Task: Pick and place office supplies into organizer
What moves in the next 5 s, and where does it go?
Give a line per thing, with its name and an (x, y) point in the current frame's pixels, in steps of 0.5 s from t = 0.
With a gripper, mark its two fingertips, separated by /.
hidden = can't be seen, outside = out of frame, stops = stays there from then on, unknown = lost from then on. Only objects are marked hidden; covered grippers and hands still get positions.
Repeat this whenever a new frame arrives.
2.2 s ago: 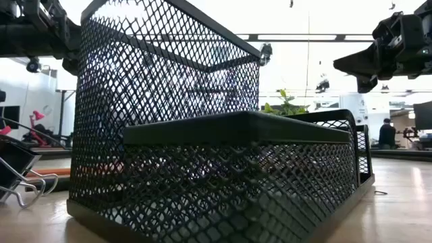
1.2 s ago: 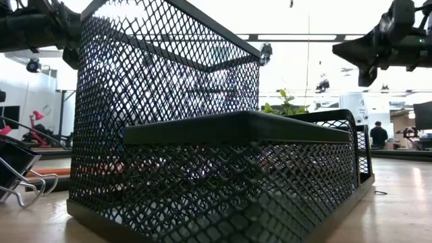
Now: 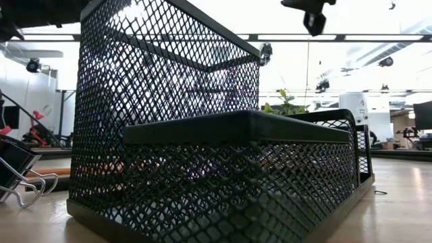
black binder clip: hidden hidden hidden hidden hidden hidden hidden hidden hidden (176, 112) (183, 81)
robot's left gripper: (138, 12)/(138, 12) (138, 26)/(138, 26) (135, 23)/(135, 23) (135, 21)/(135, 21) (135, 19)/(135, 19) (135, 19)/(135, 19) (135, 17)/(135, 17) (135, 16)/(135, 16) (136, 18)/(136, 18) (136, 16)/(136, 16) (135, 14)/(135, 14)
robot's right gripper: outside/(276, 2) (237, 17)/(236, 26) (197, 73)/(197, 82) (177, 114)/(181, 122) (182, 117)/(185, 125) (180, 124)/(183, 132) (174, 129)/(178, 136) (174, 141)/(177, 147) (174, 140)/(174, 140) (171, 115)/(171, 115) (181, 49)/(181, 49)

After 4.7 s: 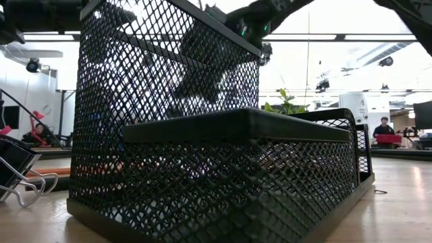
black binder clip: (176, 112) (188, 60) (193, 18) hidden hidden hidden (278, 64) (253, 103) (258, 176) (245, 207) (242, 211)
robot's left gripper: (136, 16)/(136, 16) (135, 14)/(135, 14) (135, 15)/(135, 15) (136, 15)/(136, 15) (137, 14)/(137, 14) (137, 14)/(137, 14) (140, 19)/(140, 19) (141, 20)/(141, 20) (141, 19)/(141, 19) (141, 20)/(141, 20) (145, 27)/(145, 27)
robot's right gripper: (173, 91)/(173, 91) (185, 30)/(185, 30) outside outside outside outside (243, 41)/(243, 42) (235, 61)/(236, 62) (233, 60)/(238, 68) outside/(225, 24) outside

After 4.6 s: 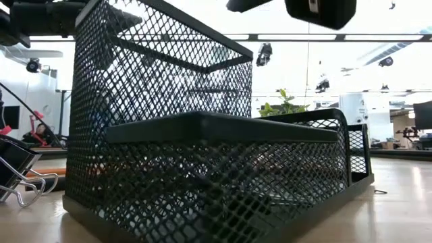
robot's left gripper: (141, 20)/(141, 20) (147, 28)/(147, 28) (146, 15)/(146, 15) (148, 15)/(147, 15) (170, 37)/(164, 33) (175, 67)/(166, 62) (124, 118)/(106, 116) (123, 142)/(105, 145) (128, 156)/(110, 160) (126, 159)/(108, 163) (128, 169)/(111, 173)
robot's right gripper: outside/(231, 10) outside outside outside outside outside outside stops

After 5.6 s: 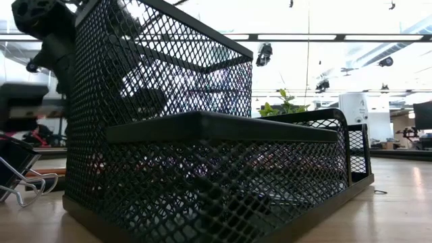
orange pencil: (118, 165) hidden hidden hidden (199, 17) (203, 34) (216, 61) (229, 80) (228, 84) stops
robot's left gripper: (131, 157)/(130, 157) (184, 22)/(183, 21) outside outside outside outside outside outside outside outside outside
robot's right gripper: outside outside outside outside outside outside outside outside outside outside/(333, 1) outside

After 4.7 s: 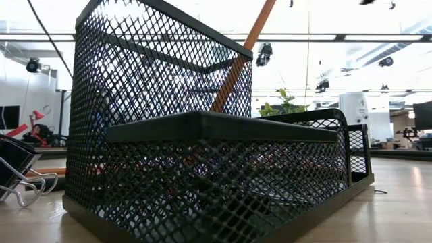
robot's right gripper: outside/(372, 6) outside outside outside outside outside outside outside outside outside outside

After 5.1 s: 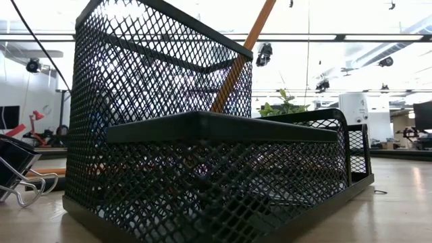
black pen: hidden hidden hidden hidden hidden hidden hidden (181, 4) (188, 12) (196, 41) (207, 65)

